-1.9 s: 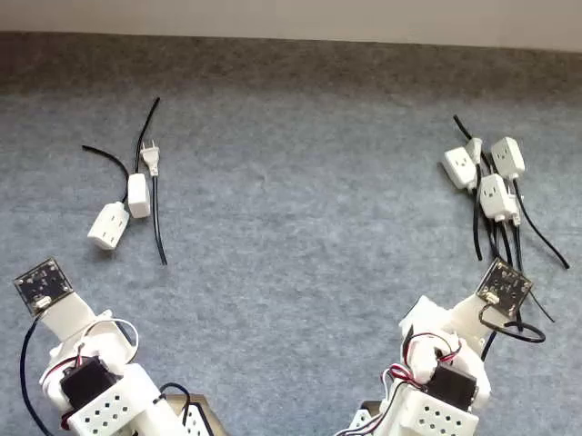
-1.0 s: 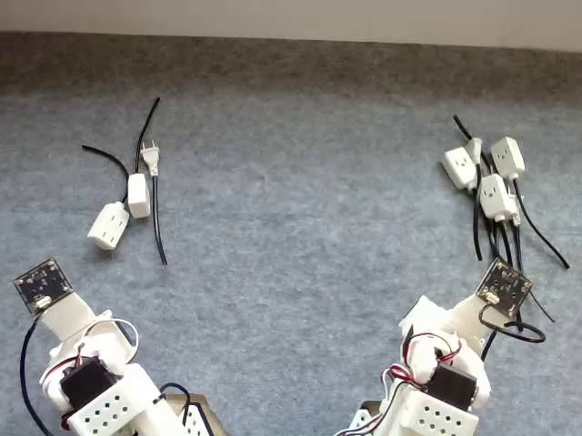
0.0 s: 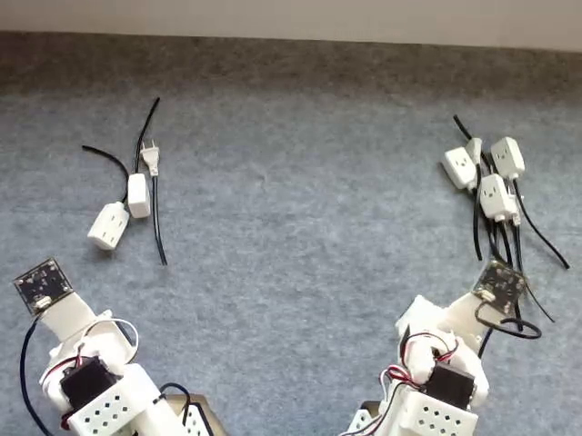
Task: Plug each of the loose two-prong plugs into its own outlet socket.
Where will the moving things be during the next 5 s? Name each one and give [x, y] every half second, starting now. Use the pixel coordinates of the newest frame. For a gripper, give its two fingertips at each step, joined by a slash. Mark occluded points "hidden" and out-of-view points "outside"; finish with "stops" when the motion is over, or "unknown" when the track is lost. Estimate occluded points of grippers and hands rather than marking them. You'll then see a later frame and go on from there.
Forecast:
white outlet socket with black cord: [507, 158] [507, 158] [507, 158] [507, 158] hidden hidden hidden hidden hidden hidden [356, 184]
right gripper: [429, 322]/[440, 327] [432, 288]/[451, 293] [435, 255]/[462, 260] [445, 225]/[477, 229] [465, 199]/[499, 203] [486, 174]/[521, 177] [493, 168]/[526, 170] [496, 170]/[525, 171] [467, 177]/[494, 176] [414, 190]/[441, 185] [362, 203]/[389, 194]

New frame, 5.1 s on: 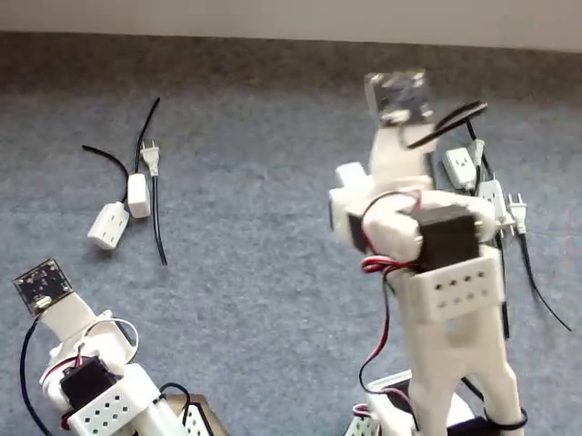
white outlet socket with black cord: [356, 184] hidden hidden hidden [278, 261] hidden hidden hidden hidden [283, 204] [282, 195]
right gripper: [351, 205]/[378, 196] [318, 224]/[343, 213] [284, 242]/[309, 230] [274, 261]/[297, 248] [278, 279]/[299, 264] [274, 287]/[293, 269] [271, 295]/[286, 274] [264, 284]/[282, 267] [268, 228]/[293, 224] [270, 198]/[296, 207] [266, 191]/[298, 201]

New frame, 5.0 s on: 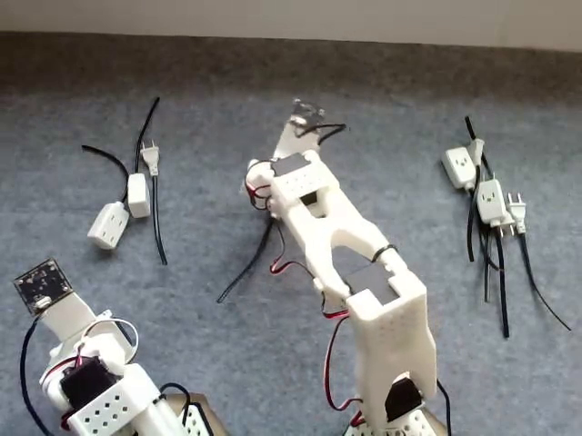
white two-prong plug with black cord: [517, 214] [517, 214] hidden [517, 214] hidden hidden hidden hidden [323, 165] [272, 154] hidden
white outlet socket with black cord: [491, 202] [491, 202] hidden [491, 199] [491, 190] [488, 190] stops
white two-prong plug with black cord: [505, 219] [505, 219] hidden [505, 219] hidden hidden hidden [497, 231] stops
right gripper: [266, 191]/[298, 201] [261, 157]/[300, 149] [468, 137]/[509, 143] [513, 187]/[549, 193] [503, 202]/[535, 205] [504, 211]/[528, 213] [516, 200]/[533, 202] [519, 172]/[537, 176] [379, 158]/[397, 164] [246, 180]/[273, 177] [188, 178]/[223, 170]

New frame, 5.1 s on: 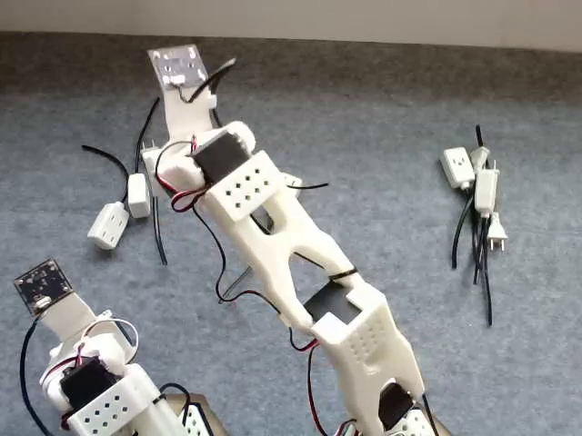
left gripper: [98, 334]/[105, 329] [98, 334]/[105, 329] [98, 334]/[105, 329] [119, 319]/[128, 316] [118, 271]/[154, 272] [108, 175]/[190, 182] [171, 138]/[233, 139] [205, 162]/[247, 145] [222, 161]/[246, 151] [224, 160]/[244, 154] [218, 173]/[237, 174]
right gripper: [185, 172]/[221, 163] [323, 36]/[355, 39] [440, 126]/[461, 127] [462, 126]/[483, 129] [476, 123]/[497, 127] [478, 123]/[498, 126] [475, 122]/[496, 126] [460, 123]/[481, 125] [449, 127]/[470, 129] [448, 127]/[469, 129] [455, 130]/[476, 131]

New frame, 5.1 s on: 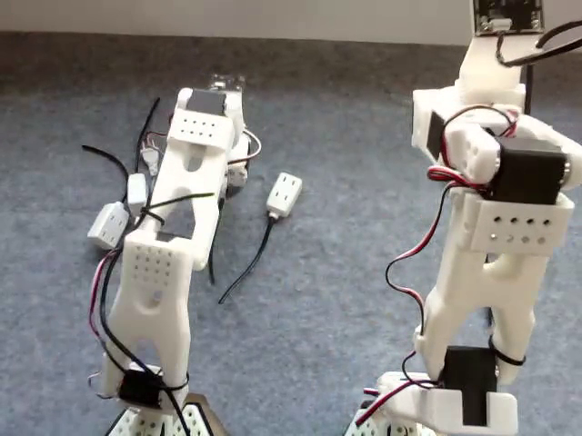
left gripper: [217, 174]/[236, 177] [176, 264]/[194, 269] [174, 261]/[194, 270] [174, 261]/[193, 270] [175, 264]/[193, 273] [180, 266]/[199, 275] [188, 268]/[208, 279] [186, 259]/[204, 270] [167, 275]/[184, 287] [159, 283]/[176, 296] [167, 277]/[185, 288]

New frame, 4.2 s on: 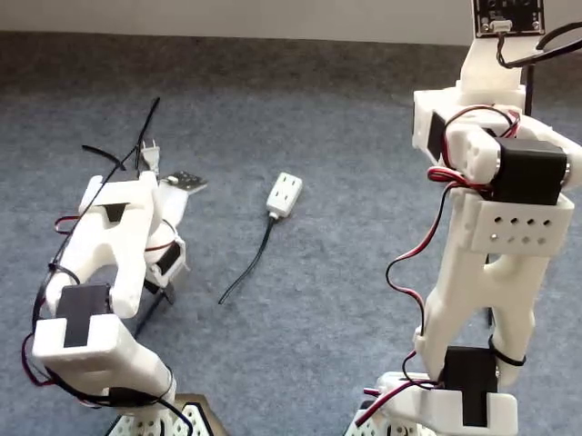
white two-prong plug with black cord: [176, 272] [179, 272] [182, 273] [186, 273] [190, 269] [193, 246] [228, 217] [260, 194] [257, 204] hidden hidden
white two-prong plug with black cord: [151, 158] [151, 157] [151, 157] [151, 156] [151, 155] [149, 148] stops
left gripper: [156, 287]/[172, 300] [163, 280]/[180, 292] [170, 273]/[189, 285] [177, 268]/[197, 278] [183, 263]/[201, 273] [186, 241]/[204, 251] [221, 209]/[241, 218] [255, 183]/[276, 191] [254, 191]/[274, 196] stops
right gripper: [456, 130]/[476, 132] [456, 130]/[476, 132] [456, 130]/[476, 132] [456, 130]/[476, 132] [458, 129]/[479, 131] [471, 128]/[492, 130] [479, 126]/[500, 129] [475, 126]/[496, 129] [393, 142]/[413, 139] [300, 190]/[318, 179] [266, 229]/[278, 213]

